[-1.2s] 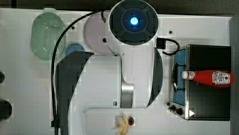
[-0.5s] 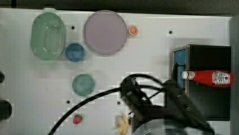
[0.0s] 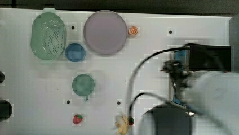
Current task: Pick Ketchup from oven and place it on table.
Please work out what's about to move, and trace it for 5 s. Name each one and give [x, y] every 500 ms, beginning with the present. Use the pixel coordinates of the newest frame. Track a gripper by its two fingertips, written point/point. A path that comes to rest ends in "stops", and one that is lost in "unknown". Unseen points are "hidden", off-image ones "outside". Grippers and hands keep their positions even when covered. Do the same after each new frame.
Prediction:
red ketchup bottle: hidden hidden [210, 78] [209, 77] [209, 76] [210, 76] [212, 77] [215, 69] hidden hidden hidden
gripper: [181, 96]/[170, 71] [209, 94]/[205, 72] [230, 89]/[229, 67] [222, 84]/[223, 64] [214, 87]/[216, 68] [215, 84]/[217, 70] [215, 86]/[216, 72] [237, 78]/[235, 61] [200, 66]/[194, 47] [141, 57]/[131, 42] [123, 67]/[114, 57]

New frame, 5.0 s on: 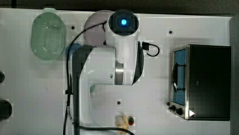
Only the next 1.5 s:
gripper: [123, 65]/[114, 55] [130, 82]/[124, 73] [133, 80]/[124, 67] [131, 77]/[121, 63]

